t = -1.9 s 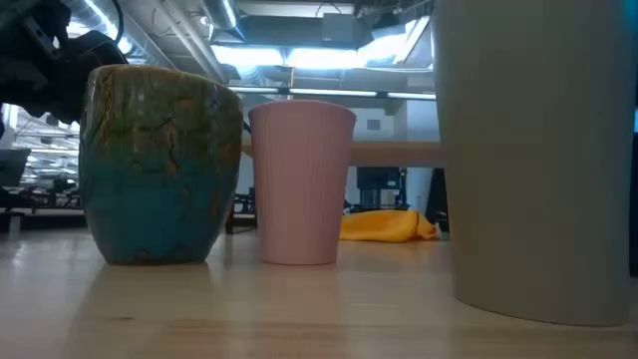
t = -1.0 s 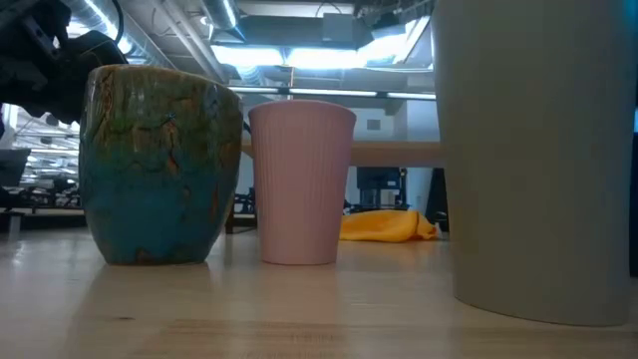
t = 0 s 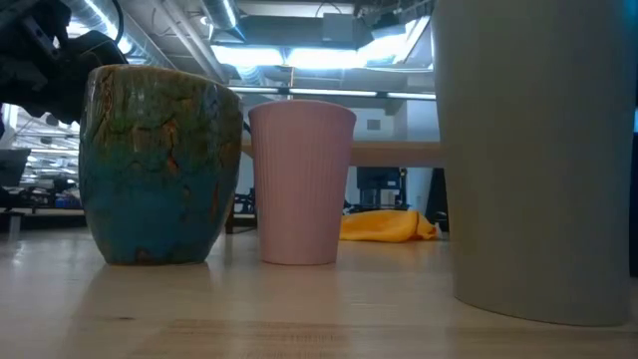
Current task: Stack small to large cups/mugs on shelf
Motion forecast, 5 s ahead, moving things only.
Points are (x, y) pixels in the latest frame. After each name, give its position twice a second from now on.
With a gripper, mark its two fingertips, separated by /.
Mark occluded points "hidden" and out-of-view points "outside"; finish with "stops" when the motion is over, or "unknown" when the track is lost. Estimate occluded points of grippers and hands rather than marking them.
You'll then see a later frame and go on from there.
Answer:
robot's right gripper: (532, 55)/(519, 66) outside outside outside outside outside outside outside outside outside outside

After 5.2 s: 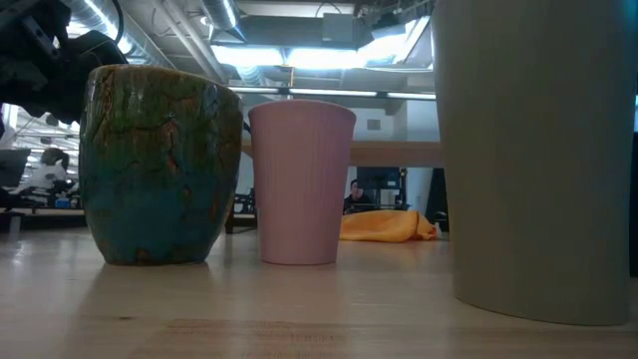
gray-beige plastic cup: (538, 152) (538, 152) (538, 152) (538, 152) (538, 152) (538, 152) (538, 152) (484, 147) (420, 150) (404, 152) (404, 152)
robot's left gripper: (149, 110)/(147, 108) (149, 110)/(147, 108) (149, 110)/(147, 108) (149, 110)/(147, 108) (149, 110)/(147, 108) (149, 110)/(147, 108) (149, 110)/(147, 108) (149, 110)/(147, 108) (150, 109)/(148, 106) (150, 109)/(148, 106) (161, 78)/(160, 74)
robot's right gripper: outside outside outside outside outside outside outside outside outside (419, 7)/(420, 7) (437, 52)/(438, 53)

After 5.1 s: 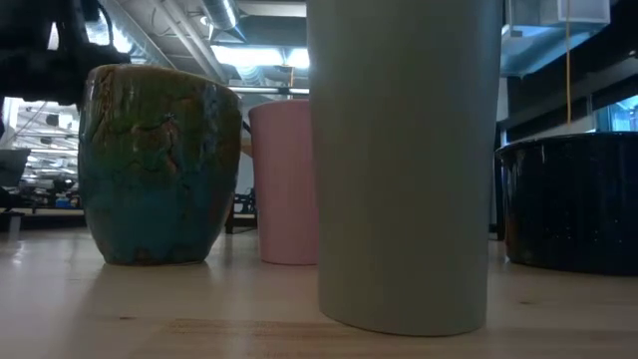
robot's left gripper: (161, 92)/(161, 89) (165, 116)/(166, 113) (169, 117)/(169, 114) (174, 120)/(174, 117) (178, 123)/(178, 120) (188, 115)/(189, 112) (208, 3)/outside outside (375, 62)/(375, 60) (402, 101)/(402, 99) (413, 101)/(414, 100)
robot's right gripper: (443, 65)/(444, 65) (444, 73)/(444, 73) (444, 73)/(445, 74) (446, 63)/(447, 63) (457, 83)/(458, 83) (465, 74)/(466, 75) (465, 74)/(466, 74) (461, 72)/(462, 72) stops

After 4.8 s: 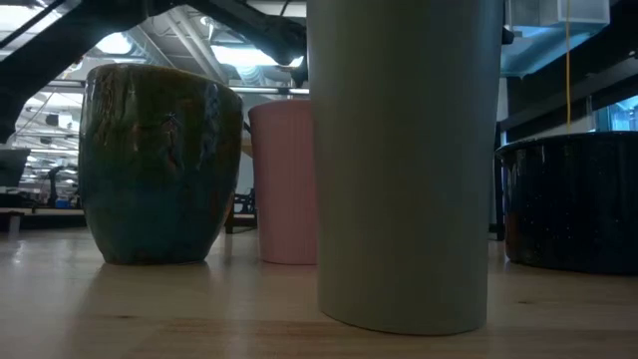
robot's left gripper: (414, 100)/(414, 99) (417, 102)/(417, 101) (424, 111)/(425, 110) (424, 112)/(425, 110) (423, 113)/(423, 112) (421, 115)/(422, 114) (413, 124)/(414, 122) (411, 15)/(411, 13) (337, 2)/outside outside outside
robot's right gripper: (459, 70)/(460, 71) (457, 68)/(459, 68) (455, 67)/(459, 69) (457, 71)/(460, 73) (463, 80)/(467, 81) (459, 72)/(463, 73) (458, 44)/(461, 46) outside outside outside outside

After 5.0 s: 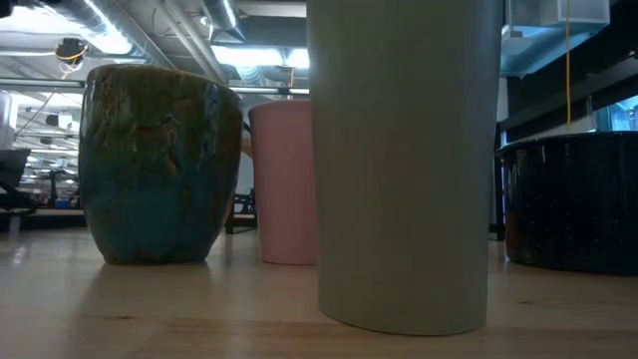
gray-beige plastic cup: (404, 152) (404, 152) (404, 152) (404, 152) (389, 158) (390, 158) (400, 158) (426, 136) (394, 72) (339, 14) (339, 11)
pink ribbed cup: (301, 181) (301, 181) (301, 181) (301, 181) (301, 181) (301, 181) (301, 181) (301, 181) (297, 181) (278, 192) (258, 210)
robot's right gripper: outside outside outside outside/(418, 9) (421, 2)/(439, 31) (421, 4)/(438, 32) (437, 4)/(445, 19) (436, 14)/(437, 16) outside outside outside

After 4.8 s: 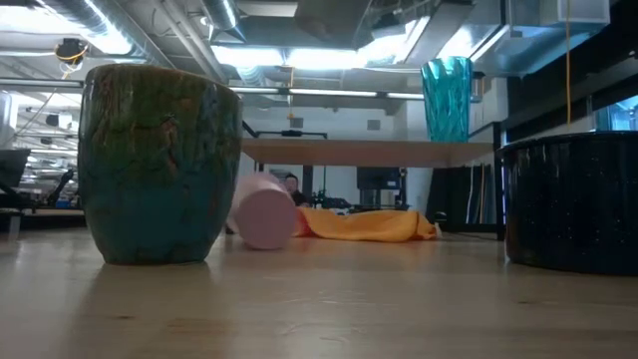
gray-beige plastic cup: (336, 2) (344, 25) (356, 41) (369, 55) (382, 69) (382, 74) (384, 81) (390, 86) (400, 96) (413, 103) (413, 103)
robot's left gripper: outside outside (320, 59)/(320, 57) (336, 69)/(337, 67) (340, 89)/(340, 87) (351, 89)/(351, 88) (361, 94)/(362, 93) (371, 101)/(371, 99) (369, 101)/(369, 100) (368, 102)/(369, 100) (350, 106)/(350, 104)
robot's right gripper: outside outside (393, 8)/(393, 8) (400, 47)/(400, 47) (404, 45)/(404, 45) (402, 51)/(402, 51) (401, 51)/(402, 52) (400, 52)/(402, 53) (399, 52)/(404, 54) (398, 48)/(403, 50) outside

